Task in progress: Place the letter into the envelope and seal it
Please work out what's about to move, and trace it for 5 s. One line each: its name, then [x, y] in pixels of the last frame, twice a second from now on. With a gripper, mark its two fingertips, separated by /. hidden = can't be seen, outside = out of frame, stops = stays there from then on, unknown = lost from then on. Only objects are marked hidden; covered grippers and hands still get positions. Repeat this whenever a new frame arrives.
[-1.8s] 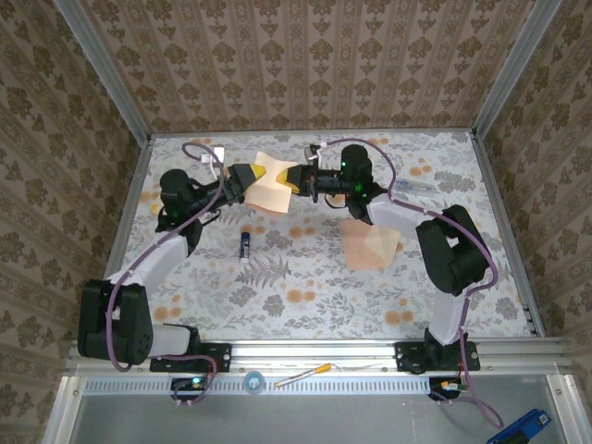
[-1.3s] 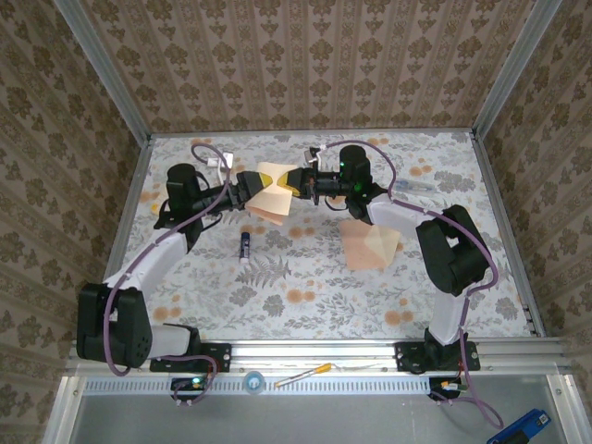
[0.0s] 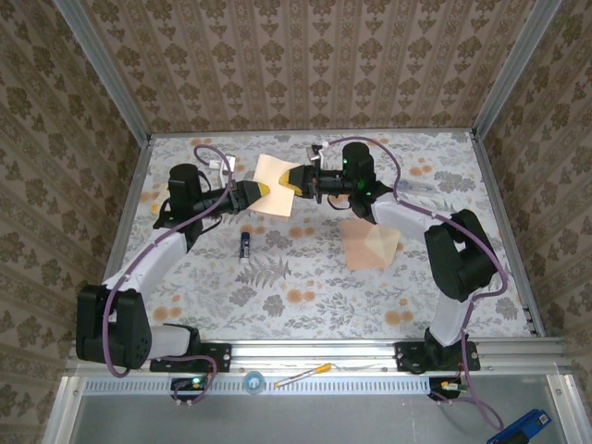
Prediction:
cream paper letter: [275, 186] [273, 184] [274, 180] [274, 179] [275, 182] [274, 192] [273, 197] [269, 191] [265, 182] stops
robot's left gripper: [267, 191]/[268, 190] [266, 188]/[267, 188] [266, 185]/[267, 184] [268, 183]/[268, 183] [260, 184]/[264, 179] [251, 184]/[258, 180] [258, 188]/[262, 186] [263, 185]/[263, 184] [256, 175]/[256, 175] [249, 167]/[250, 167] [248, 166]/[248, 166]
robot's right gripper: [280, 180]/[281, 182] [290, 171]/[296, 185] [290, 176]/[294, 188] [282, 182]/[283, 186] [282, 185]/[282, 186] [284, 194]/[284, 194] [282, 198]/[282, 198] [281, 199]/[281, 199] [280, 194]/[284, 204] [281, 195]/[283, 206] [272, 199]/[275, 211]

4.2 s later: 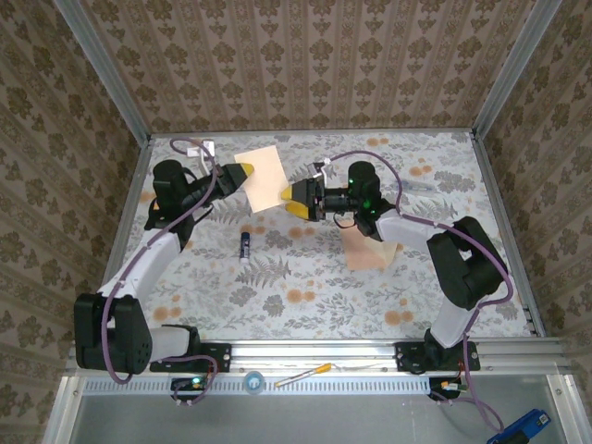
cream paper letter: [264, 179] [264, 179] [265, 179] [265, 179] [267, 179] [276, 181] [282, 189] [279, 205] stops
robot's left gripper: [251, 168]/[251, 168] [250, 168]/[250, 168] [248, 166]/[248, 166] [253, 171]/[253, 171] [252, 172]/[254, 170] [219, 178]/[233, 164] [212, 210]/[232, 195] [239, 200]/[255, 191] [259, 204]/[273, 199] [271, 205]/[281, 201] [278, 199]/[282, 198]
robot's right gripper: [282, 196]/[286, 207] [275, 196]/[276, 207] [274, 198]/[277, 210] [272, 193]/[273, 202] [274, 193]/[274, 193] [283, 194]/[283, 195] [294, 197]/[294, 197] [295, 217]/[295, 217] [291, 219]/[291, 219] [286, 215]/[286, 216] [284, 214]/[284, 214]

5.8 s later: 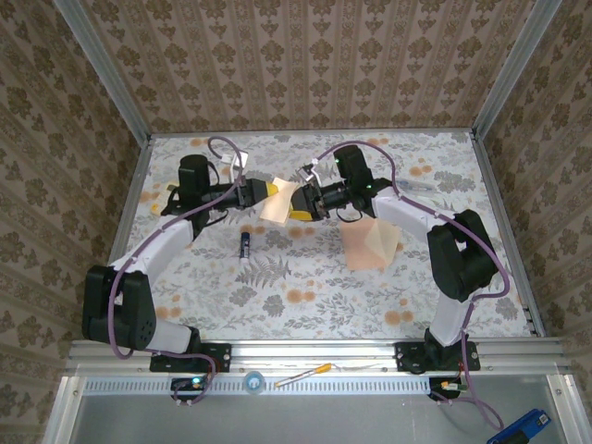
cream paper letter: [279, 202] [276, 195] [274, 190] [277, 186] [278, 184] [278, 184] [278, 184] [278, 185] [281, 185] stops
robot's left gripper: [276, 189]/[276, 189] [265, 184]/[265, 184] [267, 181]/[268, 181] [268, 175]/[268, 175] [269, 174]/[269, 174] [261, 176]/[263, 170] [269, 184]/[270, 182] [270, 185]/[270, 185] [275, 187]/[275, 187] [274, 193]/[276, 190] [276, 197]/[277, 197]
robot's right gripper: [284, 210]/[288, 215] [302, 204]/[307, 211] [285, 199]/[291, 207] [277, 197]/[282, 204] [277, 195]/[278, 197] [278, 195]/[278, 195] [278, 196]/[279, 196] [283, 189]/[284, 192] [287, 178]/[287, 178] [288, 176]/[289, 176] [291, 173]/[291, 173]

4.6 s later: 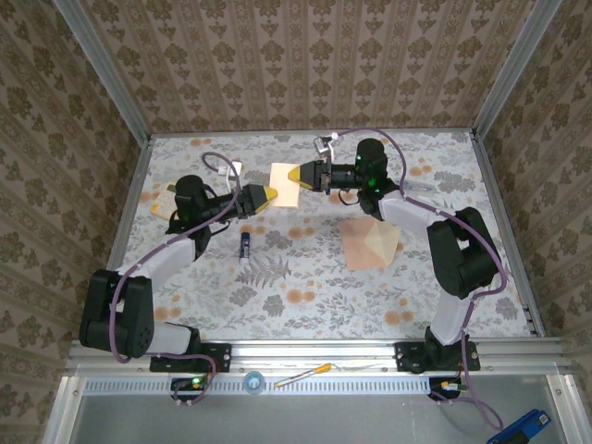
cream paper letter: [285, 185] [286, 183] [286, 179] [285, 176] [290, 183] [299, 218] [299, 232] [301, 241] stops
robot's left gripper: [275, 196]/[276, 193] [276, 197]/[276, 197] [277, 193]/[277, 193] [276, 189]/[276, 189] [263, 195]/[269, 185] [244, 199]/[258, 190] [245, 206]/[259, 196] [248, 208]/[263, 199] [250, 209]/[265, 199] [247, 207]/[264, 199] [248, 204]/[268, 199]
robot's right gripper: [290, 175]/[290, 175] [291, 172]/[291, 174] [286, 186]/[287, 192] [287, 194]/[287, 194] [291, 201]/[292, 201] [300, 234]/[300, 234] [299, 249]/[300, 250] [298, 251]/[302, 255] [298, 250]/[312, 259] [310, 242]/[331, 251] [364, 221]/[387, 230]

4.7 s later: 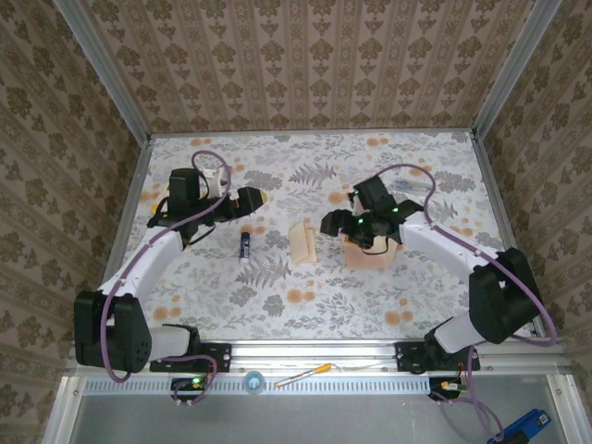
peach envelope: [370, 244] [370, 244] [370, 244] [369, 243] [366, 241] [354, 241] [341, 242] stops
robot's left gripper: [247, 205]/[265, 198] [248, 205]/[268, 201] [261, 211]/[282, 208] [266, 210]/[287, 207] [266, 210]/[287, 207] [266, 210]/[287, 207] [266, 210]/[287, 207] [266, 210]/[287, 208] [252, 205]/[275, 201] [225, 207]/[248, 198] [223, 211]/[246, 201]
robot's right gripper: [324, 231]/[345, 239] [380, 222]/[403, 231] [390, 236]/[409, 244] [389, 237]/[401, 242] [390, 239]/[391, 240] [377, 239]/[377, 239] [364, 238]/[364, 238] [361, 236]/[368, 240] [348, 217]/[364, 223] [298, 235]/[316, 238] [294, 240]/[310, 241]

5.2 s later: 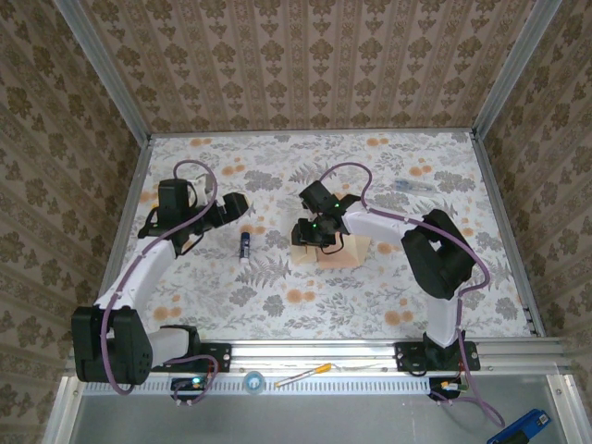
cream paper letter: [302, 242] [290, 231] [277, 221] [272, 214] [275, 208] [278, 204] [282, 199] [284, 196] [285, 196] [306, 198] [343, 212]
robot's left gripper: [224, 213]/[246, 203] [231, 216]/[250, 206] [252, 218]/[269, 213] [263, 213]/[274, 209] [269, 206]/[271, 204] [271, 201]/[271, 201] [274, 194]/[275, 194] [278, 192]/[278, 192] [278, 193]/[278, 192] [268, 200]/[278, 192] [283, 207]/[283, 207]
robot's right gripper: [296, 242]/[308, 243] [295, 240]/[296, 240] [281, 219]/[281, 219] [276, 211]/[277, 212] [280, 213]/[281, 213] [282, 202]/[293, 213] [297, 201]/[306, 210] [290, 200]/[296, 207] [290, 201]/[290, 201] [305, 203]/[306, 203] [352, 217]/[352, 217]

